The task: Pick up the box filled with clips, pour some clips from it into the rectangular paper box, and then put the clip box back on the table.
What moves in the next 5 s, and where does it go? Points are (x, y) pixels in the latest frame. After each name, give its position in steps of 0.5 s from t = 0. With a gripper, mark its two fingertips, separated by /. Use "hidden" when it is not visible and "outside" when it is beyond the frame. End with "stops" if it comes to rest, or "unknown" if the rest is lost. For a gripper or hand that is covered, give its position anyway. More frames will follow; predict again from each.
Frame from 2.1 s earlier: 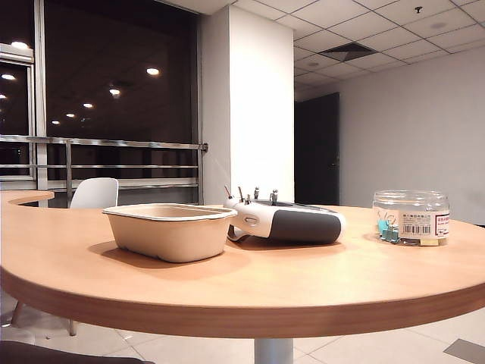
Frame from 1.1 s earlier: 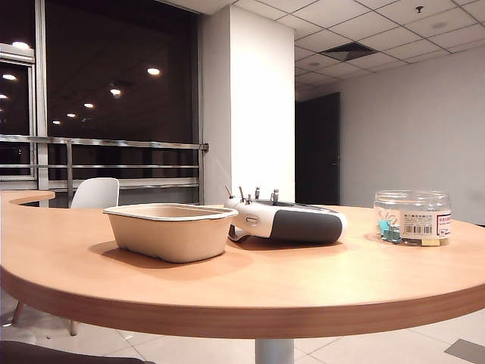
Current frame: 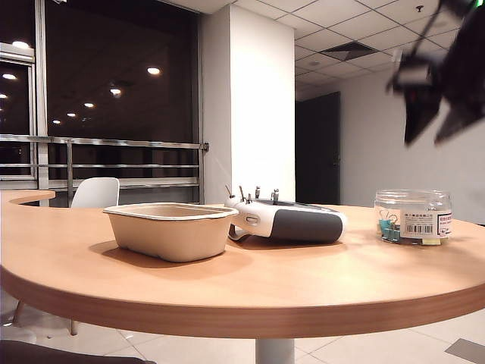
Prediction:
clear plastic clip jar: (411, 218) (411, 218) (415, 218) (419, 218) (413, 209) (347, 153) (230, 105) (177, 148) (177, 144) (183, 156) (179, 147)
rectangular paper box: (171, 231) (171, 231) (171, 231) (171, 231) (171, 231) (171, 231) (171, 231) (174, 230) (182, 228) stops
colorful binder clips: (408, 231) (408, 231) (411, 231) (415, 231) (407, 224) (341, 168) (221, 124) (171, 163) (174, 151) (180, 163) (179, 159)
robot's right gripper: (392, 144)/(423, 145) (399, 196)/(434, 192) (405, 215)/(418, 214) (409, 216)/(416, 215) (410, 211)/(412, 211) (341, 129)/(342, 129) (224, 94)/(226, 93) (160, 153)/(161, 152) (167, 111)/(168, 109) (172, 132)/(173, 131) (165, 109)/(166, 108)

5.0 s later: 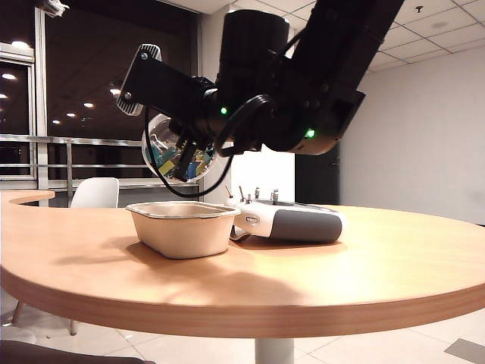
clear plastic clip jar: (179, 146) (178, 144) (181, 166) (184, 151) (184, 150) (180, 143) (179, 140) (178, 132) (175, 119) (177, 125) (177, 186)
colorful binder clips: (179, 159) (181, 157) (184, 178) (186, 167) (186, 168) (180, 169) (177, 167) (179, 160) (180, 147) (177, 147) (173, 209)
robot's right gripper: (165, 109)/(166, 107) (160, 99)/(160, 97) (161, 129)/(161, 127) (158, 110)/(159, 108) (158, 108)/(158, 106) (153, 103)/(153, 101) (154, 107)/(155, 106) (150, 90)/(150, 88) (147, 77)/(147, 75) (159, 76)/(160, 74) (159, 152)/(159, 150)

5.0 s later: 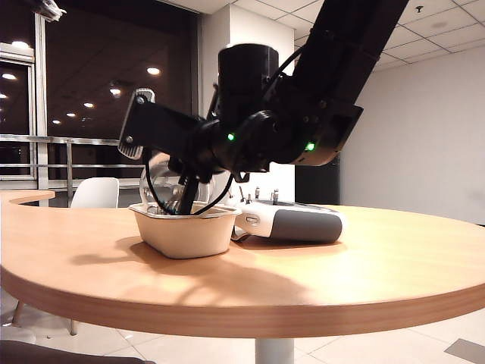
clear plastic clip jar: (177, 187) (183, 157) (180, 127) (179, 122) (183, 127) (191, 135) (192, 128) (327, 104) (377, 186) (375, 213) (374, 214)
colorful binder clips: (173, 210) (180, 184) (181, 151) (184, 164) (186, 226) (186, 229) stops
robot's left gripper: (39, 2)/(39, 2) (39, 1)/(39, 1) (39, 2)/(39, 2) (40, 2)/(40, 2) (41, 2)/(41, 2) (41, 2)/(41, 2) (41, 2)/(41, 2) (41, 2)/(41, 2) (41, 2)/(41, 2) (41, 2)/(41, 2) outside
robot's right gripper: (159, 152)/(159, 151) (175, 76)/(176, 74) (161, 85)/(161, 83) (147, 82)/(146, 80) (156, 93)/(156, 91) (160, 105)/(159, 103) (158, 88)/(158, 87) (303, 72)/(304, 72) (377, 181)/(378, 181) (370, 188)/(387, 185) (380, 84)/(381, 84)

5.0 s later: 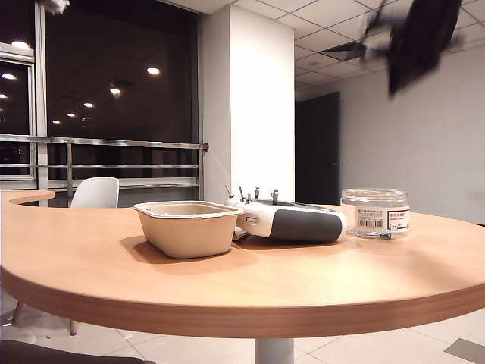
robot's right gripper: (381, 84)/(381, 84) (396, 42)/(397, 42) outside outside outside outside outside outside outside outside outside

